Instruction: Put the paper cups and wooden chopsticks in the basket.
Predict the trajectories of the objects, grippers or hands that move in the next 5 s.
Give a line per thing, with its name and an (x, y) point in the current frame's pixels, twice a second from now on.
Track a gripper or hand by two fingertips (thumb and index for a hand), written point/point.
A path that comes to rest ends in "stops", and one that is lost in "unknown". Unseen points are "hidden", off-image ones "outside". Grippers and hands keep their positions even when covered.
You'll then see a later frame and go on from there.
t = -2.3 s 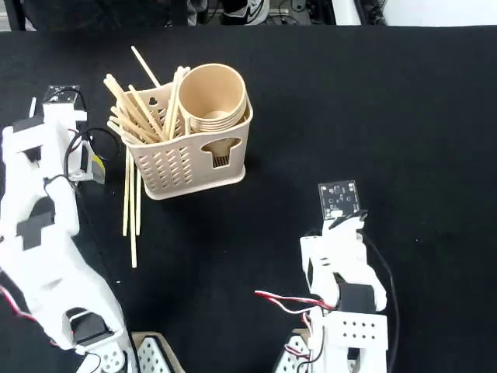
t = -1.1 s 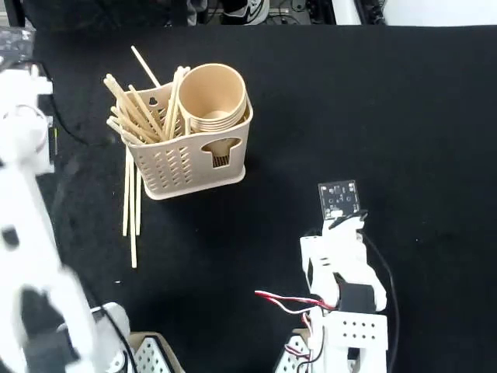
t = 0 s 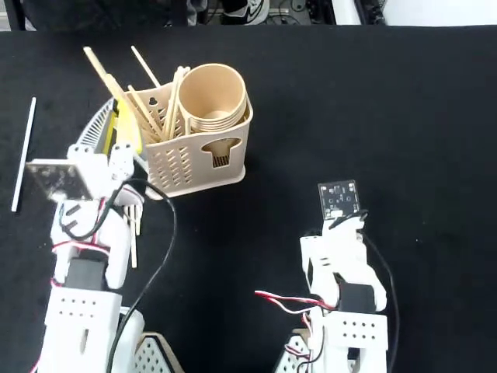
wooden chopstick: (120, 100) (138, 127) (141, 134) stops
wooden chopstick: (24, 154) (24, 154) (24, 154) (26, 154) (28, 155) hidden hidden (40, 86) (105, 88) (128, 218) (137, 273)
left gripper: (114, 98)/(121, 96) (62, 111)/(96, 96) (10, 141)/(30, 134) (12, 155)/(24, 153) (26, 165)/(34, 165) (0, 164)/(5, 164) (7, 150)/(9, 149) (51, 109)/(60, 107) (111, 99)/(125, 95) (68, 103)/(113, 86) (37, 136)/(85, 134)

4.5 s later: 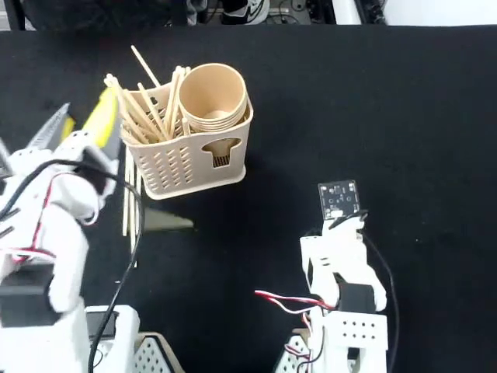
wooden chopstick: (128, 218) (137, 273) (137, 273) (138, 273) (140, 275) (143, 280) (148, 287) (150, 291) (146, 283) (139, 269) (132, 256)
wooden chopstick: (133, 203) (133, 203) (133, 203) (133, 203) (133, 203) (133, 203) (133, 203) (133, 203) (132, 200) (132, 196) (131, 192)
left gripper: (68, 103)/(113, 86) (37, 136)/(85, 134) (31, 268)/(68, 261) (50, 284)/(82, 272) (65, 296)/(91, 283) (73, 303)/(93, 292) (83, 313)/(98, 302) (85, 316)/(97, 306) (76, 308)/(87, 298) (62, 296)/(75, 285) (48, 284)/(62, 272)

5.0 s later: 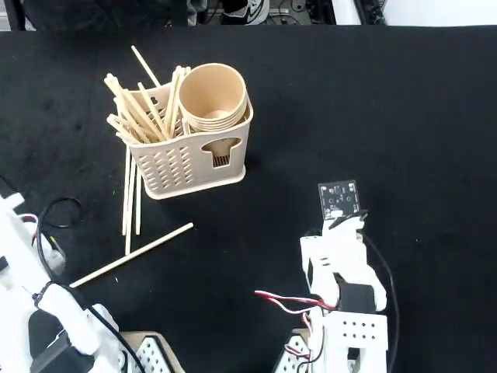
wooden chopstick: (132, 256) (132, 257) (132, 262) (137, 283) (141, 305) (134, 312) (107, 280) (83, 186) (106, 89) (139, 85) (153, 101)
left gripper: (48, 284)/(62, 272) (54, 292)/(74, 276) (58, 297)/(82, 279) (57, 288)/(75, 275) (56, 278)/(68, 270) (62, 278)/(71, 272) (40, 246)/(47, 242) (13, 148)/(22, 146) (46, 25)/(57, 24) (106, 27)/(116, 26) (102, 64)/(150, 54)

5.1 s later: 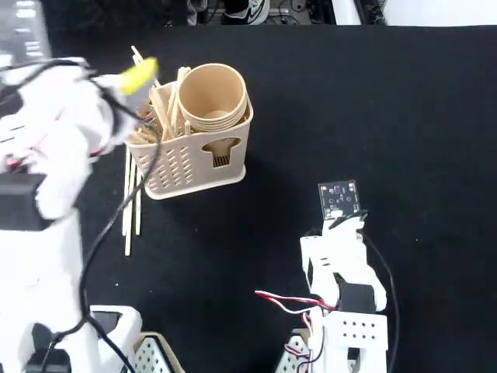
beige plastic basket: (189, 141) (189, 141) (206, 139) (225, 139) (232, 140) stops
stack of paper cups: (213, 104) (213, 104) (233, 106) (254, 104) (260, 101) stops
wooden chopstick: (143, 133) (143, 133) (162, 132) (183, 134) (191, 135) stops
wooden chopstick: (155, 103) (155, 103) (173, 103) (193, 103) (200, 103) stops
wooden chopstick: (127, 176) (127, 176) (127, 176) (127, 176) hidden hidden hidden (90, 155) (97, 123) (116, 74) (160, 58)
wooden chopstick: (139, 175) (139, 175) (139, 175) (139, 175) hidden hidden hidden (92, 155) (100, 123) (120, 74) (164, 58)
wooden chopstick: (131, 192) (131, 192) (131, 192) (131, 192) (128, 192) (123, 193) (118, 194) (112, 192) (137, 180) (146, 185) (149, 186)
left gripper: (97, 72)/(155, 60) (39, 116)/(79, 102) (87, 139)/(119, 133) (105, 146)/(136, 144) (100, 146)/(126, 145) (104, 147)/(121, 146) (108, 148)/(116, 148) (87, 129)/(95, 127) (93, 101)/(103, 98) (104, 57)/(117, 53) (150, 41)/(161, 37)

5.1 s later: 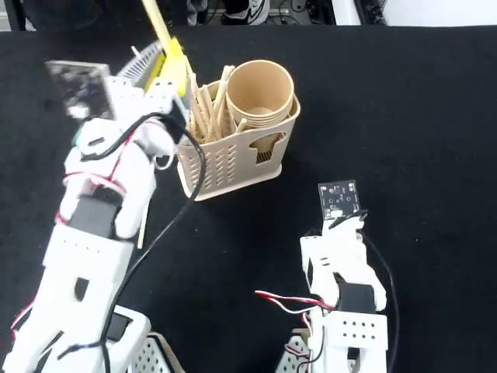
wooden chopstick: (200, 103) (199, 115) stops
wooden chopstick: (172, 59) (169, 79) (181, 113) stops
wooden chopstick: (176, 59) (172, 79) (186, 106) stops
wooden chopstick: (149, 186) (149, 186) (149, 186) (149, 186) (149, 186) (147, 186) (133, 184) (116, 158) (124, 112) (163, 83) (167, 78)
left gripper: (164, 41)/(174, 38) (158, 62)/(167, 59) (164, 87)/(203, 85) (97, 107)/(141, 96) (104, 151)/(135, 146) (139, 169)/(157, 170) (129, 161)/(136, 161) (109, 136)/(116, 134) (117, 98)/(125, 95) (155, 71)/(162, 68) (159, 70)/(169, 68)

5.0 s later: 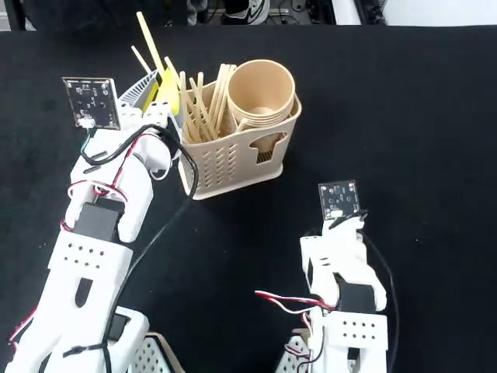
wooden chopstick: (193, 134) (193, 134) (193, 134) (193, 134) (193, 134) (193, 134) (193, 134) (193, 141) (192, 148) stops
wooden chopstick: (200, 113) (200, 113) (200, 113) (200, 114) (201, 114) (201, 114) (201, 114) (200, 121) (198, 127) stops
wooden chopstick: (182, 112) (182, 112) (182, 112) (183, 112) (183, 113) (183, 113) (183, 113) (182, 121) (181, 130) stops
wooden chopstick: (188, 105) (188, 105) (188, 105) (191, 103) (192, 104) (192, 104) (192, 104) (188, 113) (183, 122) stops
wooden chopstick: (167, 78) (186, 125) (186, 125) (186, 125) (186, 125) (186, 125) (186, 125) (186, 132) (185, 139) stops
wooden chopstick: (162, 90) (162, 90) (162, 90) (163, 91) (164, 93) (143, 95) hidden hidden (110, 199) (116, 199) (116, 199)
left gripper: (159, 70)/(169, 68) (113, 73)/(160, 60) (105, 74)/(137, 59) (144, 92)/(166, 79) (155, 96)/(167, 90) (144, 104)/(151, 101) (131, 147)/(139, 146) (113, 201)/(122, 201) (95, 212)/(121, 209) (92, 180)/(139, 175) (99, 185)/(139, 183)
human hand: outside outside outside (89, 371)/(98, 362) (129, 371)/(140, 368) outside outside outside outside outside outside

